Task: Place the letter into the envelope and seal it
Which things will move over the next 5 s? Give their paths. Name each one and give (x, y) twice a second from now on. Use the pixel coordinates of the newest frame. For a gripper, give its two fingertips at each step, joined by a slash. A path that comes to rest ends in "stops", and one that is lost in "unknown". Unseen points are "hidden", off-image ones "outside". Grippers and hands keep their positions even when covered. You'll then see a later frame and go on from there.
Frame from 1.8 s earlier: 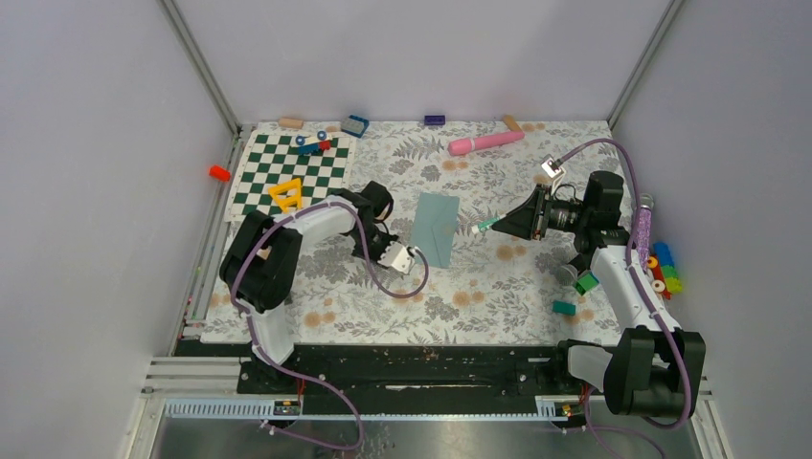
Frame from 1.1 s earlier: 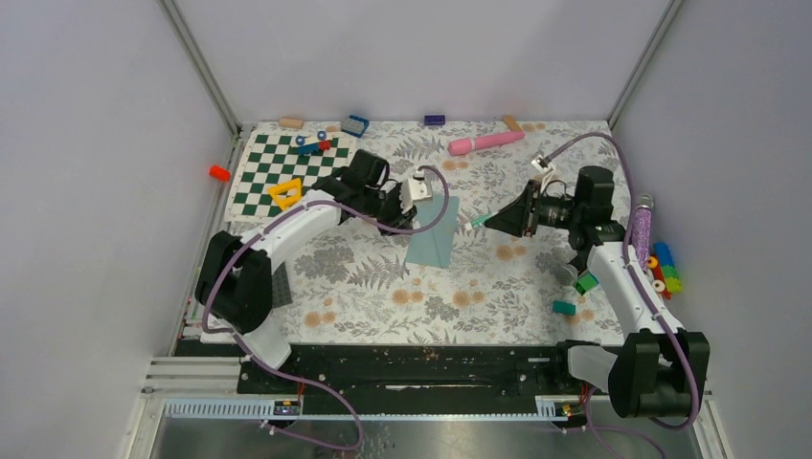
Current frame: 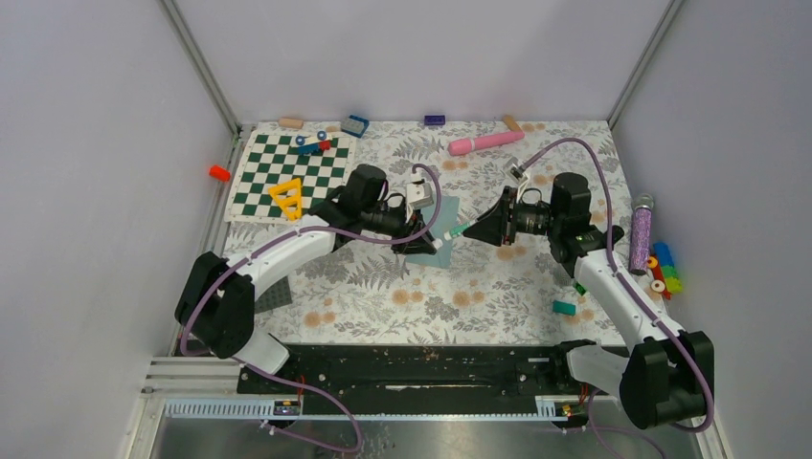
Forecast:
green and white glue stick: (455, 232) (453, 236) (451, 238) (450, 241) (449, 244) (448, 245) (445, 249) (441, 254) (437, 257) (435, 257) (445, 251)
white glue cap: (438, 243) (439, 246) (439, 246) (439, 248) (438, 251) (437, 252) (434, 257) (431, 263) (427, 266) hidden (443, 254)
robot's left gripper: (436, 244)/(437, 250) (438, 247)/(439, 253) (439, 248)/(439, 254) (438, 248)/(439, 254) (436, 252)/(437, 258) (437, 252)/(438, 258) (432, 261)/(433, 267) (430, 264)/(430, 270) (426, 266)/(427, 273) (433, 251)/(435, 270) (418, 231)/(420, 262)
robot's right gripper: (463, 231)/(465, 228) (461, 235)/(462, 232) (460, 237)/(461, 233) (458, 239)/(459, 236) (457, 244)/(458, 241) (453, 241)/(454, 238) (447, 250)/(448, 247) (444, 253)/(445, 250) (439, 256)/(440, 254) (437, 262)/(438, 259) (445, 255)/(447, 252)

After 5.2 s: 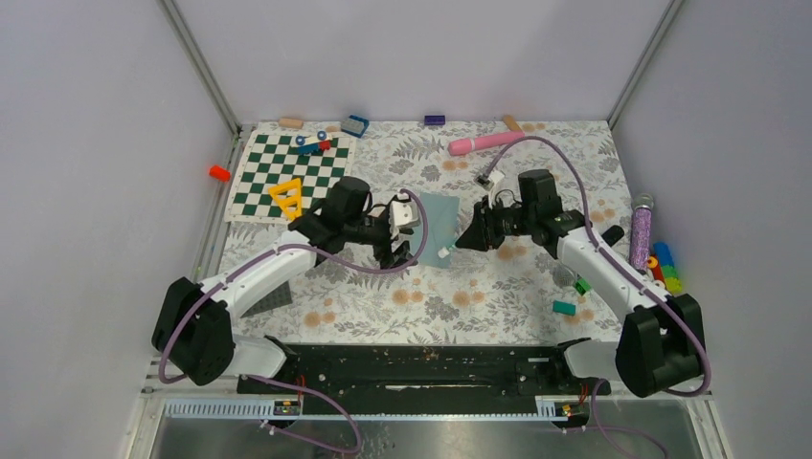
green and white glue stick: (450, 247) hidden hidden hidden hidden hidden hidden (350, 254) (344, 253) (337, 253) (330, 252)
white glue cap: (443, 254) hidden hidden hidden hidden hidden hidden (348, 265) (341, 264) (334, 263) (327, 263)
robot's left gripper: (413, 233)/(418, 261) (391, 223)/(400, 249) (385, 221)/(395, 248) (380, 217)/(391, 244) (361, 209)/(375, 234) (321, 201)/(343, 227) (324, 206)/(345, 230) (320, 209)/(344, 228) (320, 235)/(346, 245) (326, 245)/(352, 251) (325, 240)/(351, 246)
robot's right gripper: (457, 243)/(460, 240) (503, 249)/(507, 244) (506, 246)/(510, 241) (496, 240)/(500, 236) (474, 217)/(479, 213) (376, 237)/(379, 235) (365, 253)/(371, 251) (367, 245)/(378, 242) (418, 216)/(430, 209) (456, 230)/(468, 218) (456, 264)/(466, 252)

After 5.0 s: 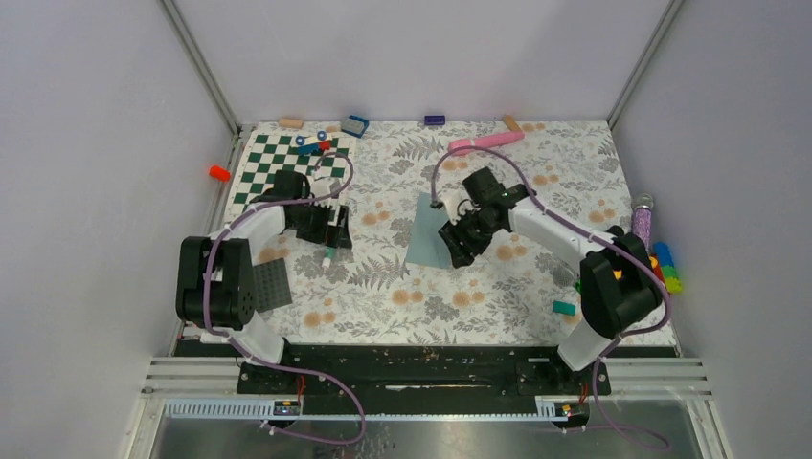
teal envelope: (434, 231) (434, 231) (434, 231) (435, 230) hidden (458, 233) (453, 230) (449, 227) stops
robot's left gripper: (325, 239)/(351, 245) (368, 214)/(391, 224) (399, 243)/(422, 244) (414, 253)/(436, 253) (471, 262)/(492, 266) (480, 243)/(502, 252) (471, 252)/(491, 266) (475, 256)/(495, 273) (487, 238)/(508, 254) (449, 226)/(469, 251) (273, 200)/(310, 215)
robot's right gripper: (454, 265)/(464, 253) (462, 254)/(474, 240) (512, 222)/(531, 210) (516, 218)/(537, 207) (521, 215)/(542, 206) (528, 211)/(550, 202) (535, 208)/(558, 200) (539, 206)/(565, 197) (541, 203)/(571, 193) (539, 204)/(577, 192) (557, 211)/(603, 200)

